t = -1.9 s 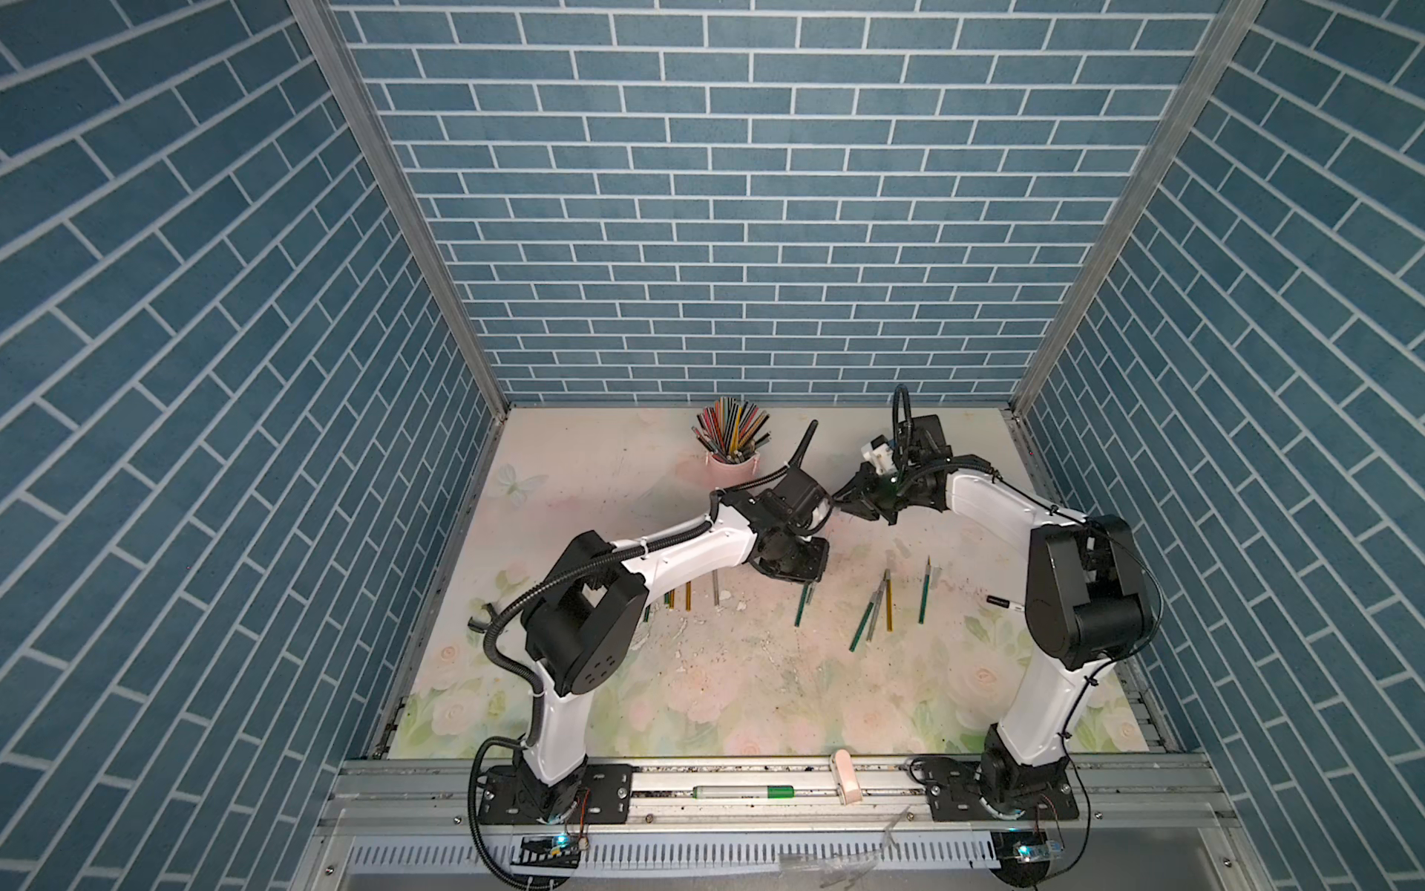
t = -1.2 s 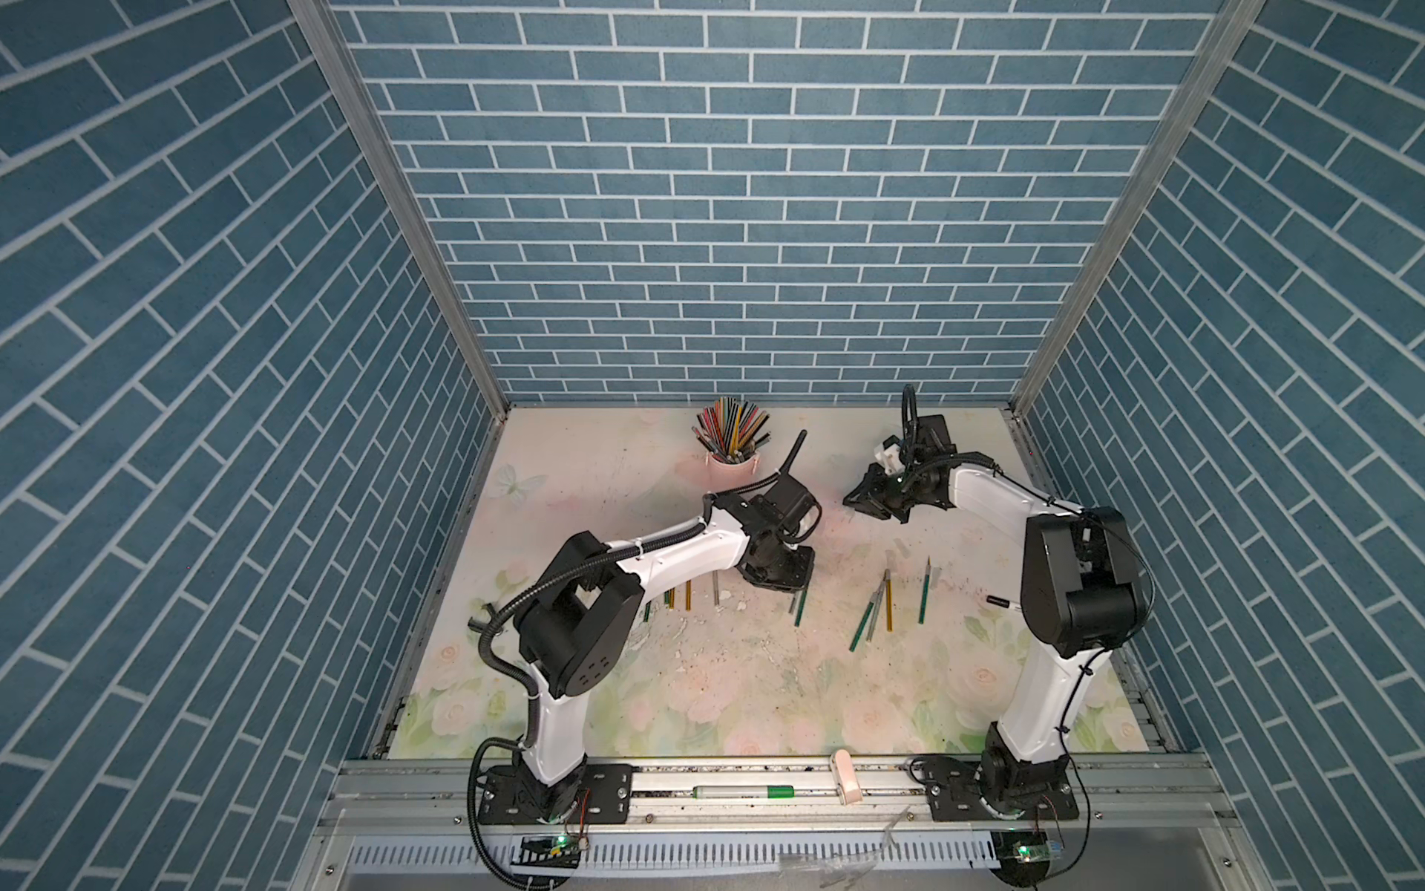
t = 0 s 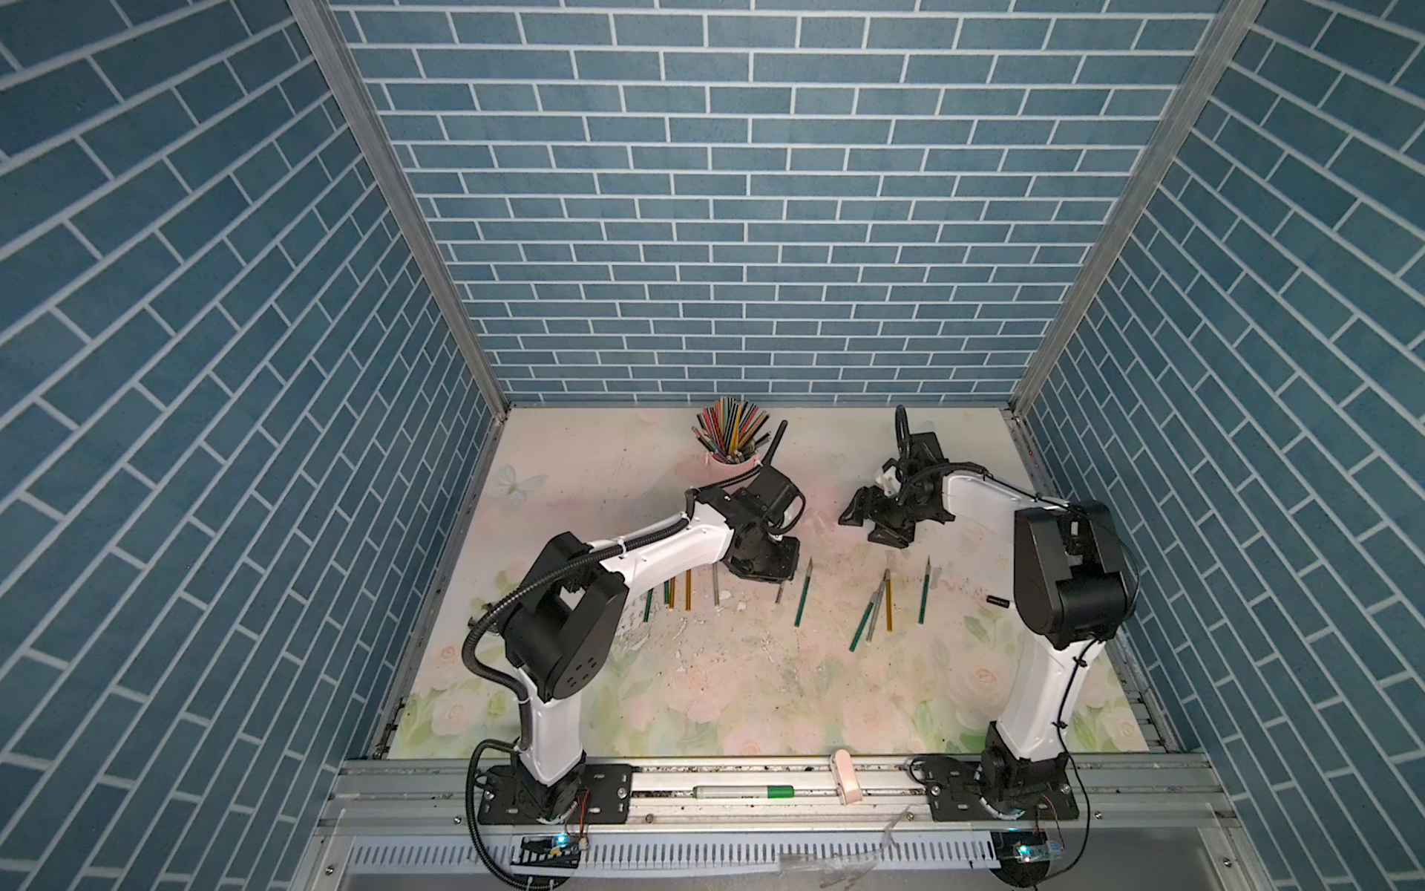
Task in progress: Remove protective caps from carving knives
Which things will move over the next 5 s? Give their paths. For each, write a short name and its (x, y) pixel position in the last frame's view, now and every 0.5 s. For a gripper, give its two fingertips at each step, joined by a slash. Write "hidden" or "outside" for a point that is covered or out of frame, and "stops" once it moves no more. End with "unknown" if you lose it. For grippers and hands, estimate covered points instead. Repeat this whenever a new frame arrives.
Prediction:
left gripper: (779, 572)/(786, 572) (772, 578)/(779, 578) (767, 579)/(773, 579) (764, 583)/(773, 583) (760, 582)/(780, 582) (758, 559)/(781, 559) (730, 559)/(755, 559) (707, 571)/(732, 571) (704, 577)/(727, 577) stops
right gripper: (839, 521)/(871, 539) (843, 517)/(885, 538) (846, 523)/(888, 545) (846, 529)/(886, 552) (844, 530)/(886, 552) (847, 522)/(889, 544) (851, 520)/(894, 543) stops

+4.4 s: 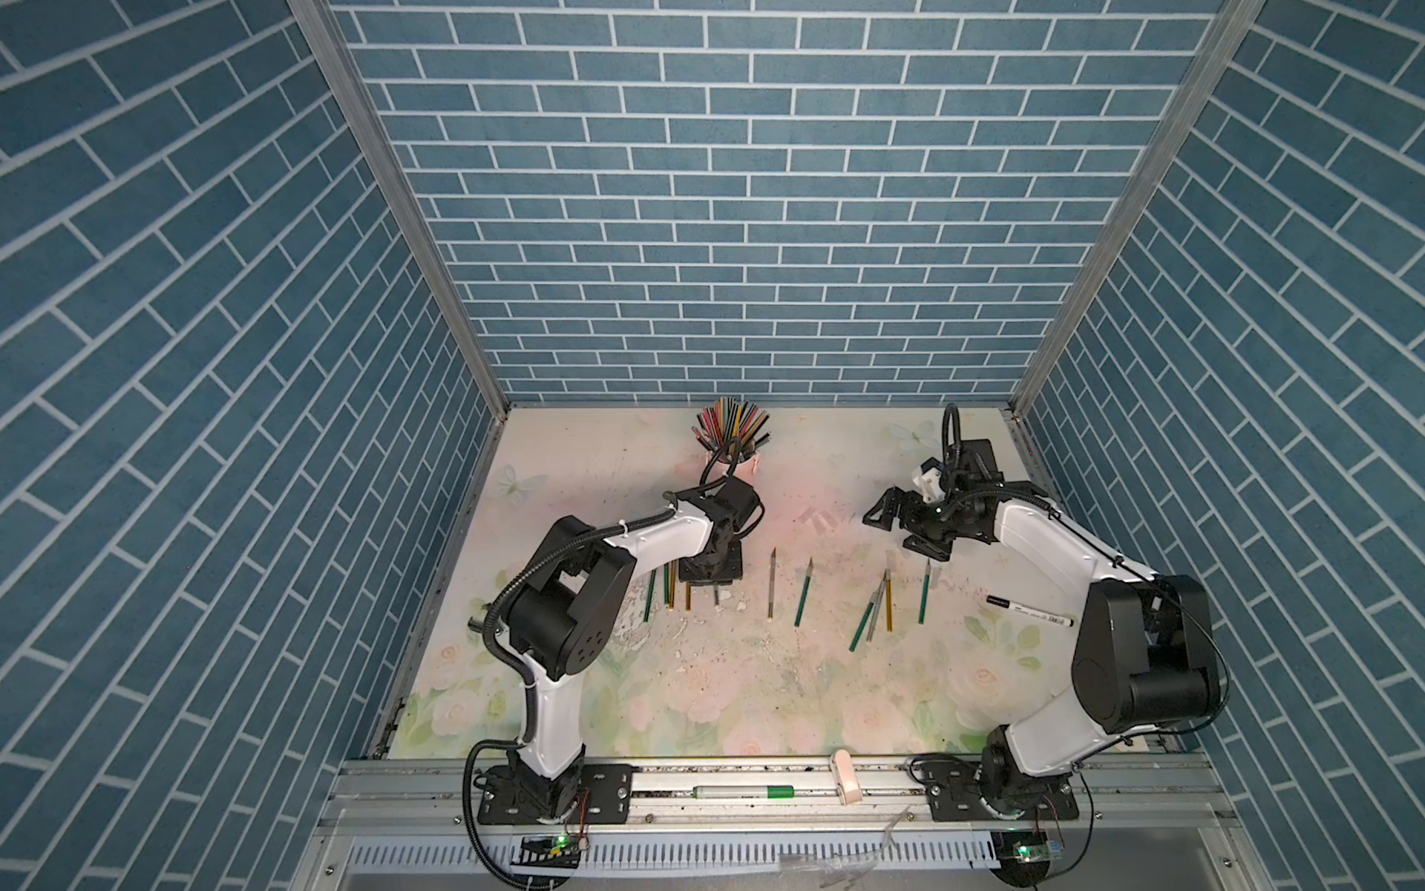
silver carving knife: (715, 577) (716, 579) (742, 567) (782, 554) (801, 550) (804, 550) (804, 550) (806, 549) (806, 544) (805, 544) (798, 556)
left gripper: (708, 577)/(724, 577) (711, 579)/(722, 579) (738, 567)/(747, 567) (778, 555)/(785, 555) (796, 552)/(803, 552) (799, 552)/(806, 552) (800, 552)/(807, 552) (802, 552)/(808, 552) (802, 547)/(808, 547) (801, 548)/(808, 548) (794, 558)/(801, 558)
right gripper: (862, 519)/(904, 544) (863, 522)/(904, 547) (861, 513)/(897, 537) (839, 506)/(872, 529) (817, 506)/(843, 525) (808, 507)/(825, 523) (809, 511)/(816, 520) (810, 511)/(812, 516) (809, 506)/(811, 511) (815, 489)/(817, 493) (832, 477)/(834, 481)

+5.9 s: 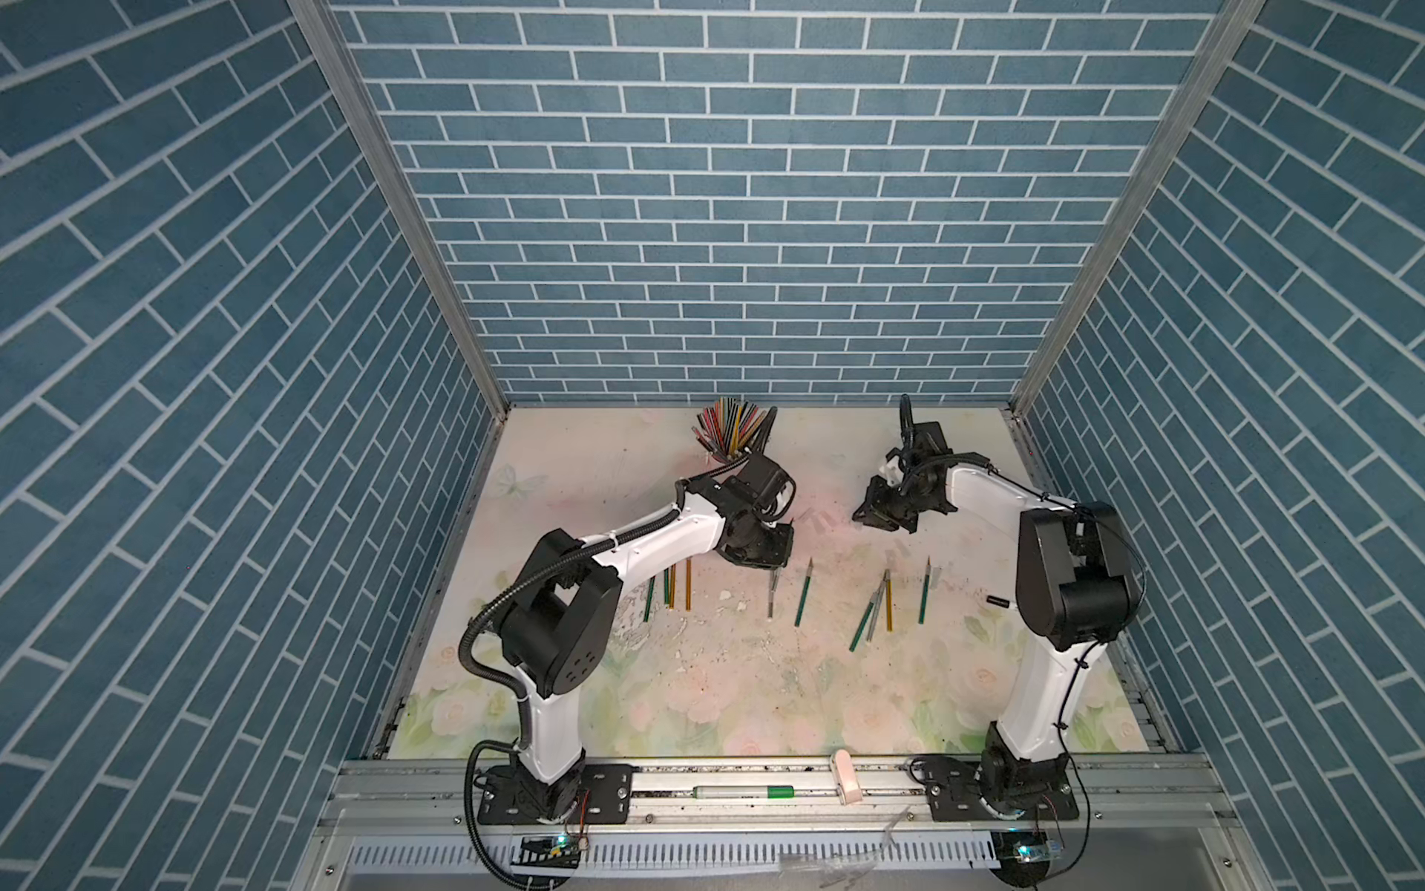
silver carving knife: (779, 561) (777, 561) (775, 561) (760, 565) (748, 568) (747, 571) (753, 583) (764, 582) stops
left gripper: (775, 561)/(781, 561) (773, 561)/(779, 561) (770, 561)/(777, 561) (756, 566)/(762, 566) (743, 570)/(750, 570) (742, 573)/(749, 573) (746, 581)/(757, 581) (746, 568)/(769, 568) (725, 573)/(750, 573) (705, 580)/(729, 580) (698, 582)/(721, 582)
right gripper: (851, 517)/(855, 519) (848, 523)/(864, 532) (844, 519)/(884, 537) (848, 515)/(890, 534) (853, 515)/(897, 535) (863, 524)/(907, 544) (869, 525)/(914, 548) (872, 524)/(917, 546) (868, 526)/(912, 547) (863, 528)/(905, 548) (858, 529)/(900, 548)

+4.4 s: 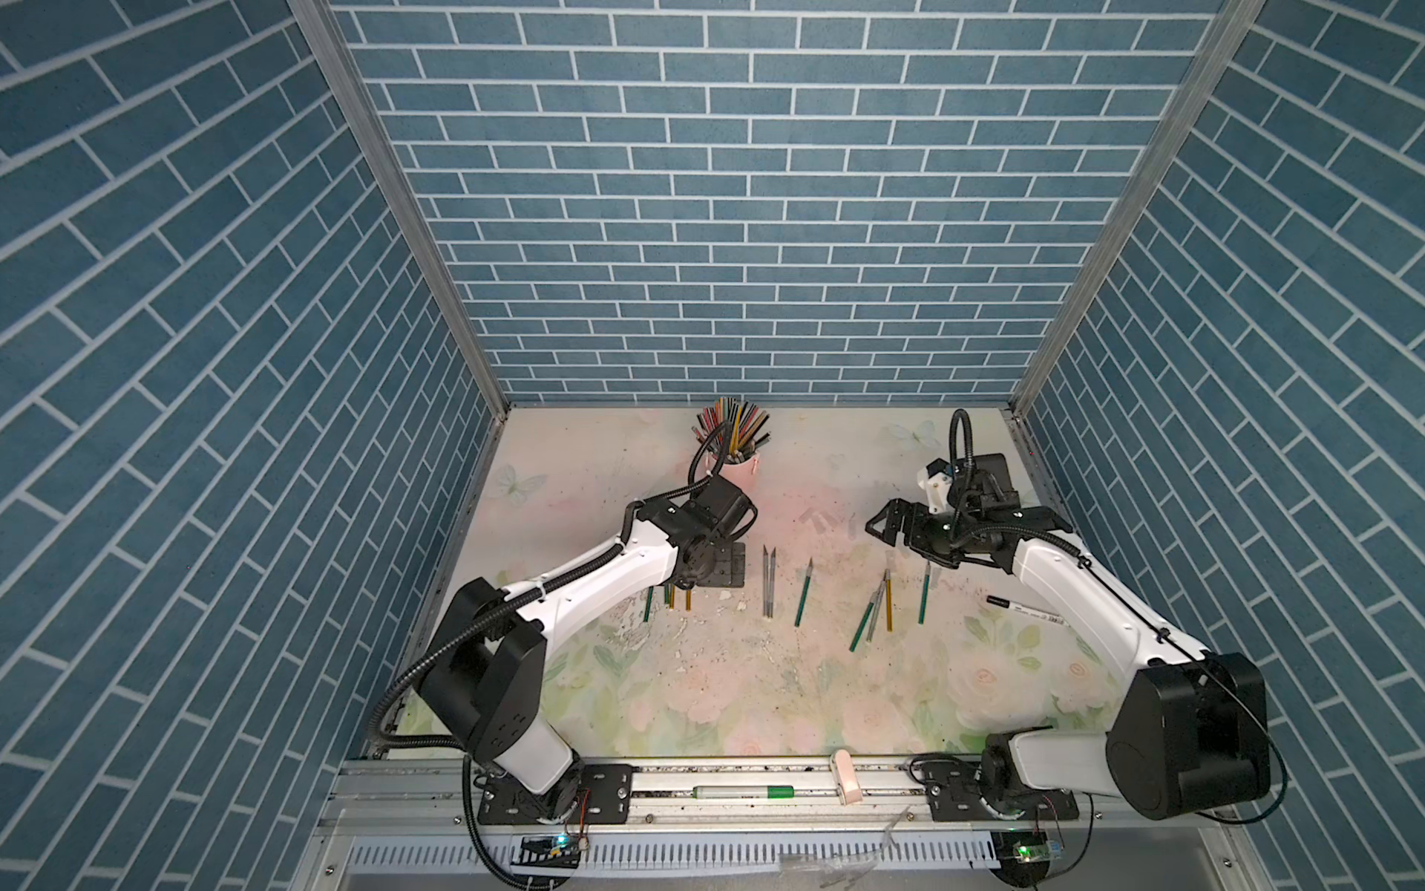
gold carving knife: (688, 581) (688, 581) (688, 581) (689, 581) (694, 579) (696, 581) (699, 583) (701, 585) (746, 566) (784, 561) (795, 561)
left gripper: (706, 579)/(730, 579) (699, 582)/(723, 582) (693, 585)/(715, 585) (685, 588)/(705, 588) (689, 586)/(700, 586) (692, 587)/(701, 587) (694, 589)/(703, 589) (697, 590)/(705, 590) (741, 571)/(749, 571) (779, 566)/(786, 566) (790, 566)/(797, 566)
right gripper: (864, 528)/(906, 548) (859, 529)/(901, 548) (855, 530)/(895, 548) (853, 532)/(893, 550) (855, 532)/(895, 550) (855, 534)/(895, 551) (855, 535)/(895, 553) (855, 537)/(895, 554) (850, 514)/(884, 531) (816, 508)/(848, 524) (801, 514)/(825, 526)

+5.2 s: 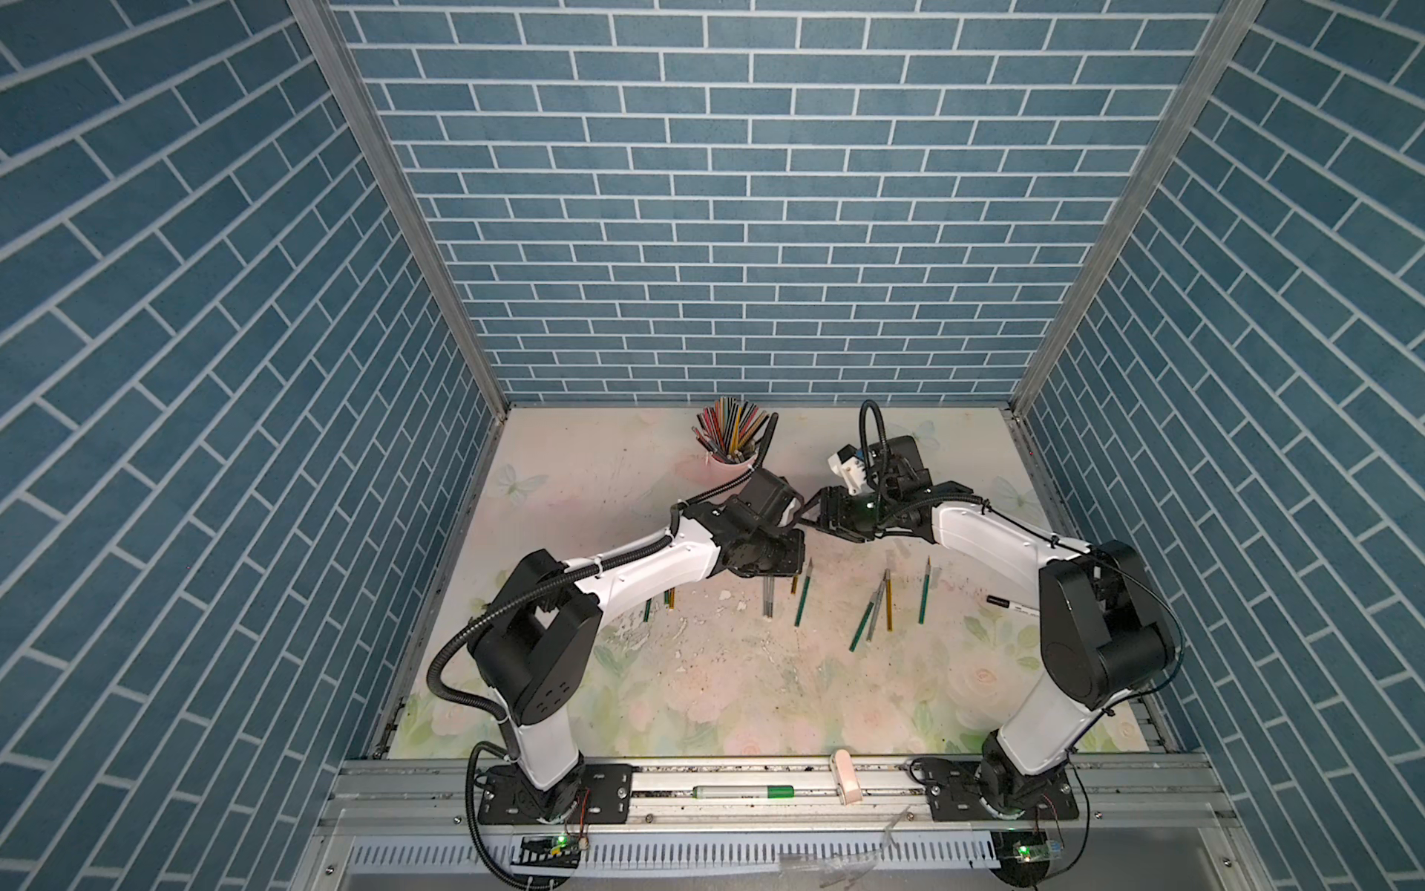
gold carving knife: (797, 561) (797, 561) (794, 563) (786, 577) (770, 581) (750, 579) (750, 579) (741, 582) stops
left gripper: (793, 566)/(799, 566) (793, 566)/(799, 566) (789, 568)/(796, 568) (781, 579)/(788, 579) (766, 586)/(773, 586) (746, 584)/(753, 584) (745, 584)/(752, 584) (737, 586)/(743, 586) (733, 593)/(739, 593) (730, 590)/(750, 590) (710, 570)/(733, 570)
right gripper: (797, 517)/(817, 528) (799, 520)/(804, 526) (794, 521)/(796, 526) (799, 488)/(802, 492) (808, 495)/(810, 499) (808, 517)/(810, 521) (799, 517)/(825, 528) (802, 517)/(842, 533) (813, 519)/(855, 535) (824, 523)/(868, 539) (833, 517)/(877, 532)

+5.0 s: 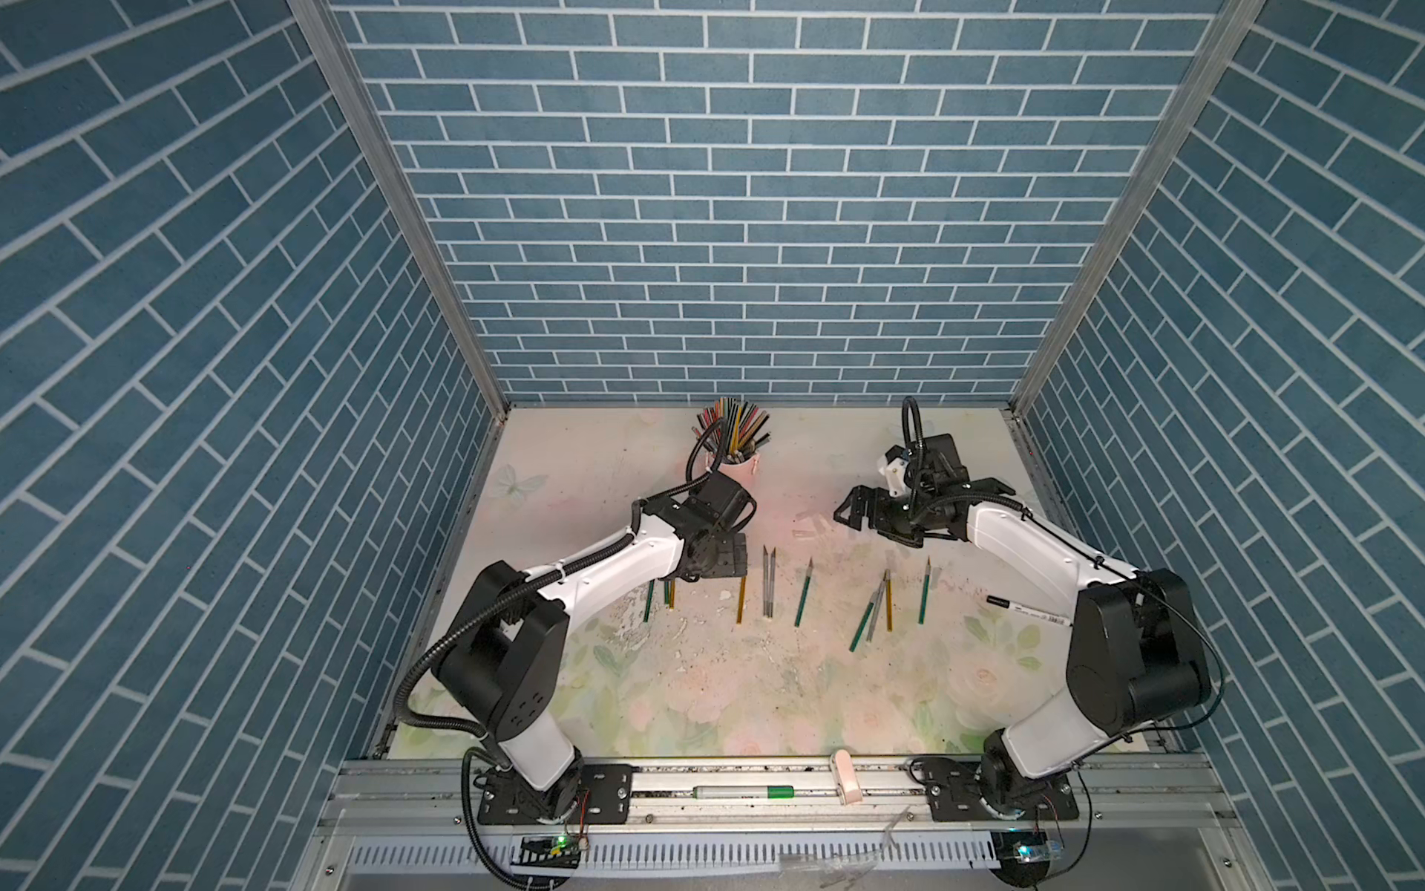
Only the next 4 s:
left gripper: (710, 570)/(733, 570) (674, 577)/(697, 577) (668, 581)/(690, 581) (672, 579)/(684, 579) stops

